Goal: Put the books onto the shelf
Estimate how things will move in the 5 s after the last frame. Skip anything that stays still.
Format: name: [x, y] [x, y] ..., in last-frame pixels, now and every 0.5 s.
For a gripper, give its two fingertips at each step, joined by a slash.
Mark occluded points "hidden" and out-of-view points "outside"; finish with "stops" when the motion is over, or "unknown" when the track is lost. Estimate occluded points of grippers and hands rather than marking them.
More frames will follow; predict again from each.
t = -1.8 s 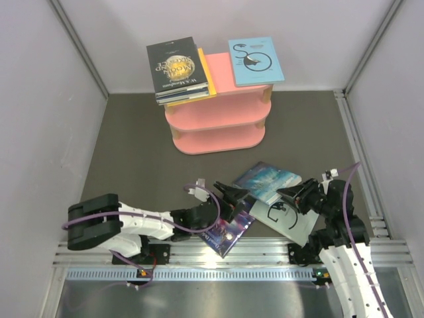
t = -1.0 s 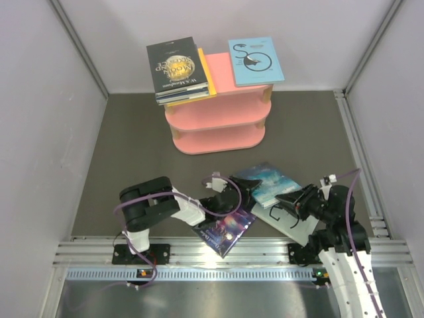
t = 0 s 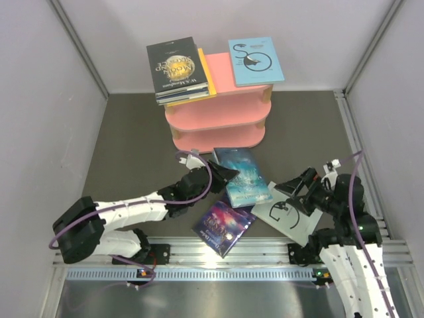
teal ocean-cover book: [242, 177] [253, 181] [256, 178] [261, 161] [267, 145] [272, 128] [266, 61] [262, 36] [259, 43] [257, 48] [264, 52]
robot's left gripper: [235, 175]/[238, 171] [246, 179]/[248, 175] [249, 175]/[251, 171] [256, 172]/[257, 168] [258, 166]/[260, 159] [220, 170]/[229, 160] [193, 195]/[206, 185] [195, 208]/[209, 198] stops
robot's right gripper: [276, 186]/[286, 199] [271, 183]/[278, 196] [272, 183]/[277, 194] [271, 186]/[272, 193] [274, 175]/[274, 178] [281, 143]/[283, 146] [288, 65]/[288, 68] [268, 49]/[270, 53] [267, 52]/[267, 56] [264, 55]/[265, 60] [273, 44]/[278, 63]

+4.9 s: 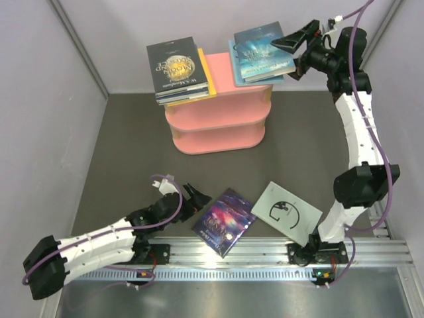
teal ocean-cover book: [264, 52] [265, 54] [263, 51] [253, 50] [250, 58] stops
light blue book with line drawing: [256, 62] [255, 62] [254, 62] [248, 61] stops
robot's left gripper: [197, 208]/[211, 198] [197, 206]/[211, 196] [197, 206]/[211, 196] [196, 207]/[211, 197] [197, 204]/[211, 194] [195, 205]/[210, 196] [193, 202]/[211, 195] [203, 205]/[221, 200] [215, 200]/[233, 197] [205, 211]/[224, 208] [211, 206]/[227, 202]
robot's right gripper: [271, 43]/[275, 63] [276, 53]/[290, 67] [276, 54]/[279, 57] [264, 54]/[267, 57] [260, 59]/[278, 70] [271, 70]/[292, 78] [298, 106]/[317, 112] [265, 193]/[278, 203] [270, 183]/[287, 194] [237, 223]/[255, 230] [231, 216]/[246, 227]

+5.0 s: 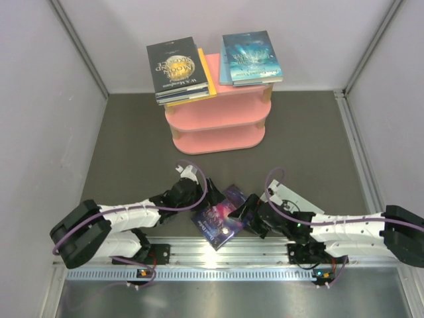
purple galaxy-cover book: [223, 217] [236, 220] [238, 221] [233, 218] [237, 218] [242, 209] [238, 207] [234, 205] [239, 195] [242, 182] [238, 157]
pale green book with letter G: [290, 211] [292, 204] stops
robot's left gripper: [210, 204]/[227, 199] [217, 216]/[230, 209] [219, 226]/[232, 219] [221, 227]/[233, 219] [218, 218]/[229, 211] [209, 209]/[219, 202] [216, 214]/[224, 208] [218, 210]/[223, 205] [222, 204]/[222, 203] [234, 189]/[235, 189] [225, 165]/[227, 163]
robot's right gripper: [230, 216]/[244, 227] [243, 210]/[257, 219] [241, 202]/[254, 209] [233, 207]/[236, 208] [243, 207]/[245, 208] [252, 200]/[254, 201] [248, 200]/[250, 202] [245, 195]/[245, 197] [242, 186]/[241, 188] [265, 178]/[260, 184] [297, 169]/[297, 176]

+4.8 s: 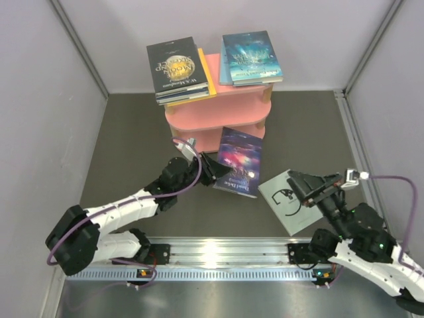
purple galaxy-cover book: [238, 162] [238, 145] [237, 128] [239, 114] [243, 107] [242, 109] [239, 113] [238, 115] [238, 116] [236, 115] [234, 113]
robot's left gripper: [231, 170]/[233, 168] [226, 157]/[228, 156] [231, 139]/[233, 137] [229, 121]/[230, 118] [236, 110]/[237, 95] [228, 118]/[229, 101] [227, 122]/[230, 104] [225, 126]/[231, 107] [228, 129]/[235, 112] [227, 131]/[234, 116] [224, 138]/[232, 126]
robot's right gripper: [289, 171]/[288, 178] [291, 174]/[296, 182] [291, 175]/[296, 183] [290, 175]/[296, 183] [288, 177]/[295, 184] [285, 178]/[293, 186] [284, 179]/[288, 184] [252, 168]/[252, 168] [235, 149]/[235, 149] [232, 138]/[232, 138] [230, 125]/[230, 125]

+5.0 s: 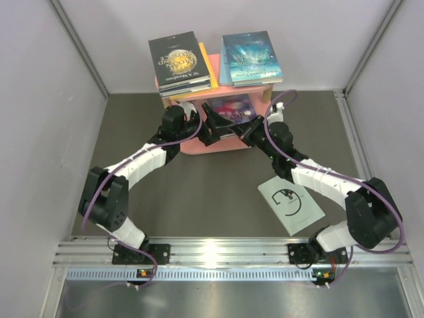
pale green book with letter G: [291, 202] [291, 202] [291, 202] [290, 203] [285, 206] [280, 209] [265, 213] [244, 218] [233, 220] [237, 216] [241, 212]
robot's left gripper: [224, 137]/[232, 124] [214, 160]/[226, 148] [201, 182]/[215, 168] [204, 210]/[219, 199] [245, 220]/[263, 213] [260, 221]/[276, 213] [251, 230]/[267, 221] [220, 221]/[236, 209] [217, 207]/[232, 196] stops
robot's right gripper: [230, 126]/[230, 126] [228, 124]/[228, 124] [232, 118]/[232, 118] [303, 134]/[318, 147] [304, 180]/[317, 193] [291, 185]/[300, 195] [267, 194]/[278, 201] [246, 211]/[258, 215] [238, 228]/[249, 233] [249, 208]/[256, 215] [241, 213]/[242, 214]

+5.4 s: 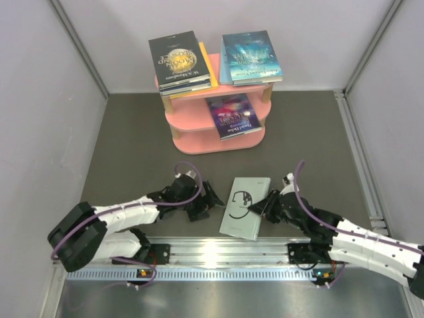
pale green book with letter G: [245, 208] [244, 203] [236, 198] [232, 192] [233, 190] [236, 186] [238, 166] [238, 145] [235, 130] [228, 122] [230, 113]
robot's left gripper: [209, 215]/[224, 205] [207, 219]/[221, 208] [213, 215]/[223, 203] [218, 205]/[221, 200] [218, 197]/[220, 194] [221, 190]/[223, 188] [221, 175]/[225, 173] [228, 150]/[231, 147] [223, 137]/[225, 134] [215, 129]/[217, 125] [216, 119]/[217, 116]
robot's right gripper: [250, 208]/[252, 209] [251, 203]/[252, 204] [243, 204]/[244, 206] [238, 196]/[239, 198] [241, 191]/[240, 195] [254, 190]/[253, 194] [276, 181]/[274, 183] [276, 184]/[277, 186] [276, 185]/[279, 186] [277, 184]/[280, 185] [278, 182]/[282, 183]

